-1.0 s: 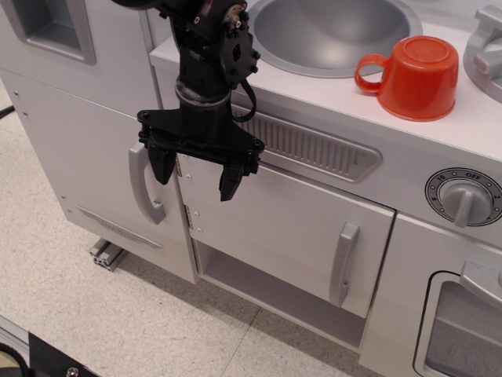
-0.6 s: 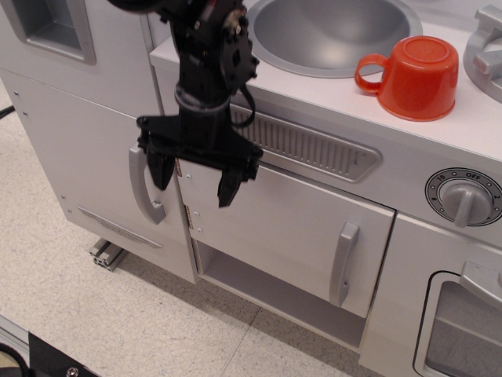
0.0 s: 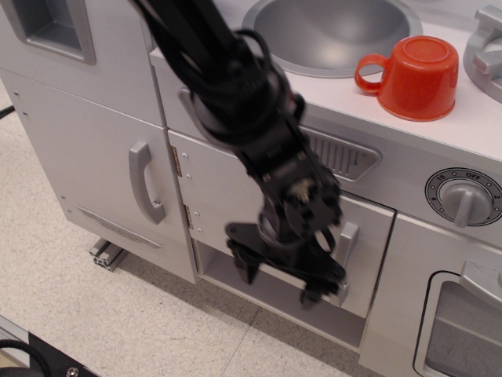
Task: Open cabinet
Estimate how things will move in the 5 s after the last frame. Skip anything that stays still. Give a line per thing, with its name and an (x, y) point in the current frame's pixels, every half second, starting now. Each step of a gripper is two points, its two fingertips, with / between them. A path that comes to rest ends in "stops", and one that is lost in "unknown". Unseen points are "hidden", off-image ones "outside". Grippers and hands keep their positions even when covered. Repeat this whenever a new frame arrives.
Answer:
white cabinet door: (278, 225) (278, 225) (278, 225) (277, 226) (271, 235) (262, 244) (260, 246) (260, 246) (260, 246) (240, 258) (193, 270)
black robot gripper: (249, 283)/(307, 308) (309, 291)/(369, 317) (315, 265)/(373, 288) (323, 275)/(351, 287) (308, 288)/(331, 298) (247, 286)/(283, 308) (240, 235)/(296, 269) (303, 231)/(363, 263) (329, 243)/(387, 273) (281, 250)/(338, 275) (220, 254)/(276, 278)

